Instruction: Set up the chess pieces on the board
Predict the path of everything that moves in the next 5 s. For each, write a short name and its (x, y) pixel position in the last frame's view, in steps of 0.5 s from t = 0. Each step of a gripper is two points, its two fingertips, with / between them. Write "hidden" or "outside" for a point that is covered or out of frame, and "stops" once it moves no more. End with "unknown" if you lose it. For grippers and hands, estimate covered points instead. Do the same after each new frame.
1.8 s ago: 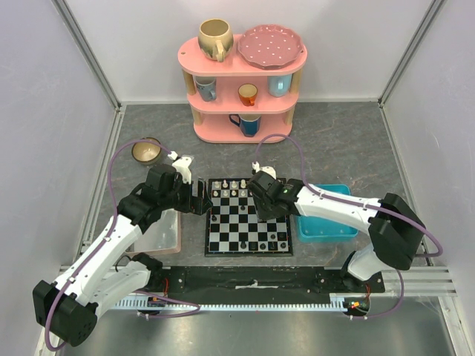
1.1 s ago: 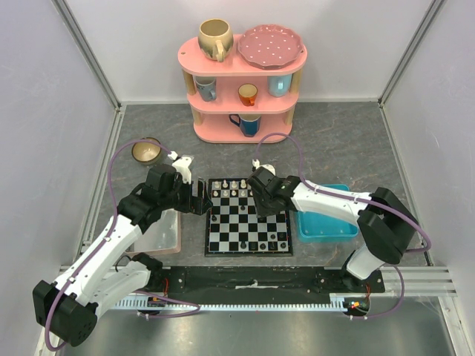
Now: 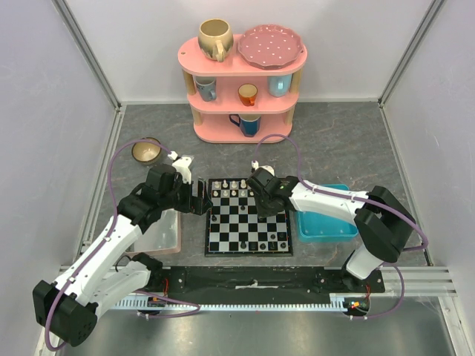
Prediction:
black pawn: (262, 218) (262, 224) (263, 231) (263, 235) stops
robot's right gripper: (260, 215)/(262, 215) (263, 222)/(265, 222) (261, 229)/(263, 229) (262, 232)/(264, 232) (262, 234)/(264, 233) (260, 234)/(266, 233) (248, 222)/(255, 220) (243, 212)/(251, 211) (240, 207)/(247, 206) stops

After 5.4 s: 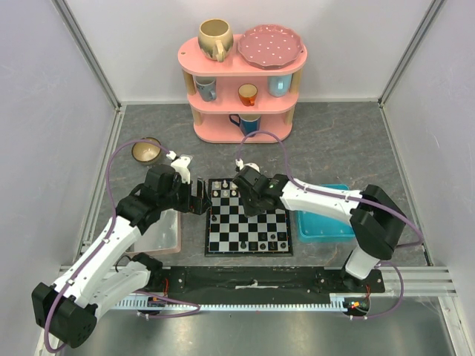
black pawn: (247, 215) (253, 228) (254, 233) stops
robot's left gripper: (190, 198)/(211, 203) (190, 198)/(211, 204) (190, 198)/(211, 204) (190, 198)/(211, 204) (190, 199)/(211, 204) (190, 199)/(211, 204) (194, 199)/(210, 202) (204, 211)/(218, 215) (209, 212)/(220, 214) (209, 213)/(217, 215) (212, 214)/(215, 215)
robot's right gripper: (246, 214)/(248, 213) (253, 228)/(255, 228) (252, 232)/(253, 232) (252, 235)/(253, 234) (250, 236)/(254, 234) (252, 231)/(258, 229) (254, 202)/(261, 201) (269, 208)/(276, 207) (272, 208)/(279, 207) stops

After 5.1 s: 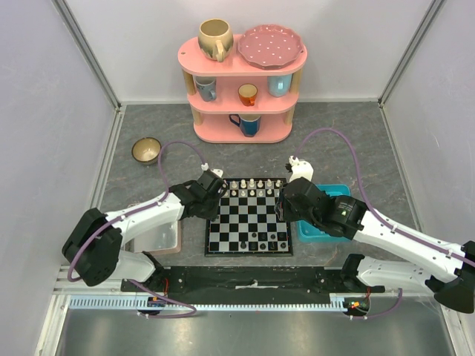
black rook: (214, 218) (214, 233) (213, 243) stops
robot's left gripper: (213, 215)/(215, 215) (215, 226)/(217, 226) (212, 239)/(215, 240) (212, 242)/(215, 242) (214, 241)/(216, 242) (213, 241)/(217, 242) (211, 242)/(217, 243) (211, 242)/(218, 243) (212, 242)/(219, 243) (213, 242)/(220, 243) (207, 235)/(222, 237)

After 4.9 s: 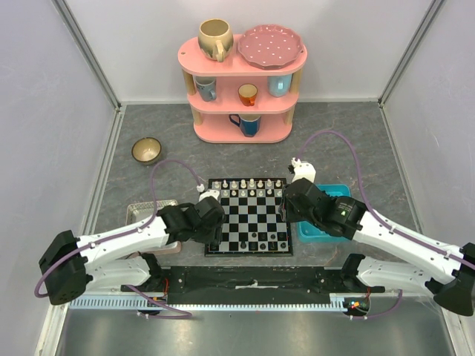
black pawn: hidden hidden (331, 198) (331, 198) (331, 198) (330, 199) (332, 197) (289, 209) (249, 215) (246, 223) (243, 231)
robot's left gripper: (207, 237)/(222, 239) (197, 194)/(216, 194) (190, 185)/(207, 187) (186, 193)/(202, 196) (187, 193)/(203, 196) (188, 193)/(204, 196) (188, 193)/(204, 196) (189, 194)/(205, 196) (180, 194)/(196, 194) stops
robot's right gripper: (279, 209)/(287, 208) (299, 190)/(313, 193) (325, 190)/(333, 194) (331, 195)/(337, 198) (330, 195)/(335, 198) (330, 198)/(332, 199) (332, 195)/(334, 196) (283, 196)/(285, 197) (247, 211)/(249, 211) (238, 220)/(240, 220) (239, 229)/(241, 228)

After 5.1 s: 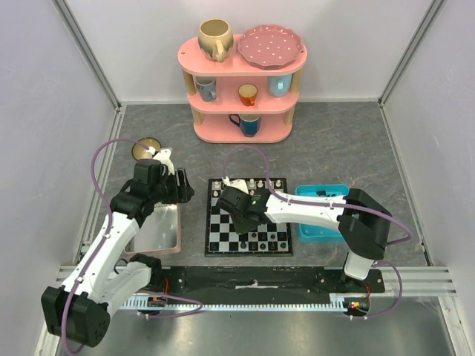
robot's right gripper: (240, 230)/(242, 230) (242, 233)/(244, 233) (243, 235)/(244, 234) (241, 235)/(245, 234) (240, 236)/(246, 234) (239, 235)/(246, 232) (242, 217)/(251, 216) (306, 192)/(314, 194) (335, 203)/(340, 205) stops

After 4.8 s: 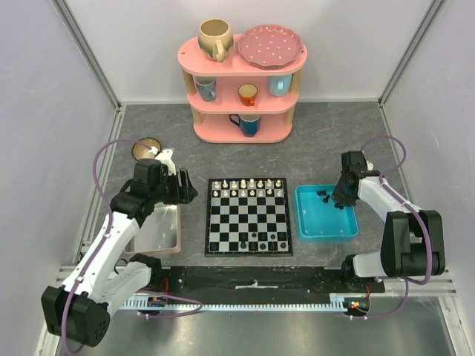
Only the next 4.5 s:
black pawn: (336, 205) (336, 205) (338, 193) (289, 191) (236, 215) (233, 229) (233, 235) stops
robot's right gripper: (335, 201)/(340, 203) (337, 202)/(339, 203) (338, 189)/(340, 190) (287, 186)/(289, 187) (233, 211)/(235, 211) (230, 228)/(232, 227) (233, 234)/(234, 233) stops

